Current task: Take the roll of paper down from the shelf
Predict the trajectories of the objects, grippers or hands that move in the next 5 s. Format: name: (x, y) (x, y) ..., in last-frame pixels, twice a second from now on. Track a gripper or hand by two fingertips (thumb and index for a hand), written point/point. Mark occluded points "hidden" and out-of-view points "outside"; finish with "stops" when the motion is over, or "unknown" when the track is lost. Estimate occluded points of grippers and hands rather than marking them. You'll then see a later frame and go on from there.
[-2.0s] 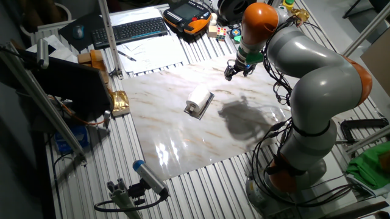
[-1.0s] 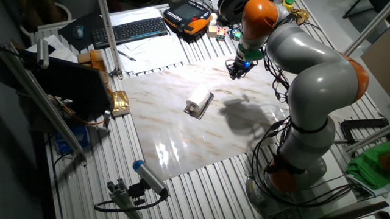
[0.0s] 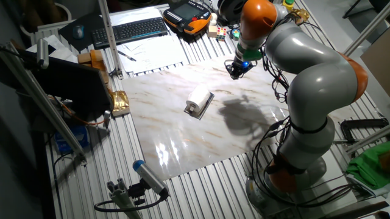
black two-finger gripper: (234, 79)/(236, 78) (231, 79)/(233, 79) (227, 81)/(229, 81) (220, 83)/(223, 83) (216, 85)/(218, 86) (213, 88)/(215, 89) (211, 89)/(214, 90) (208, 89)/(210, 90) stops

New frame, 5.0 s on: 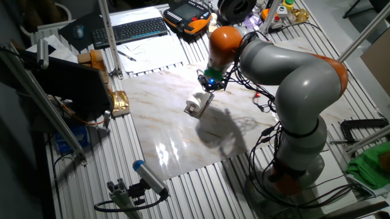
black two-finger gripper: (207, 91)/(209, 92) (201, 88)/(210, 93) (195, 87)/(211, 93) (192, 88)/(211, 96) (190, 91)/(209, 99) (190, 91)/(208, 99) (191, 92)/(206, 98) (193, 93)/(205, 97) (194, 91)/(206, 96) (196, 88)/(208, 93) (198, 85)/(211, 89)

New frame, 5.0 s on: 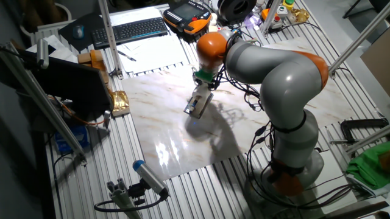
white paper roll: (201, 93) (204, 90) (206, 87) (208, 84) (210, 84) (214, 85) (220, 87) (222, 88) stops
black two-finger gripper: (198, 85)/(211, 89) (200, 81)/(213, 86) (204, 77)/(216, 82) (206, 75)/(218, 81) (208, 75)/(221, 81) (213, 75)/(225, 82) (218, 78)/(230, 83) (219, 80)/(232, 84) (220, 81)/(232, 85) (219, 83)/(232, 86) (219, 85)/(232, 86)

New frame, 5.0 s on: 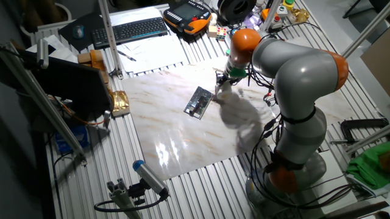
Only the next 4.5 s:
black two-finger gripper: (219, 85)/(232, 86) (218, 85)/(232, 86) (217, 84)/(232, 86) (215, 83)/(233, 85) (214, 80)/(233, 80) (214, 78)/(225, 79) (219, 77)/(222, 77) stops
human hand: outside outside outside outside outside outside outside (130, 21)/(136, 22) (139, 24)/(146, 26) (140, 24)/(146, 26)

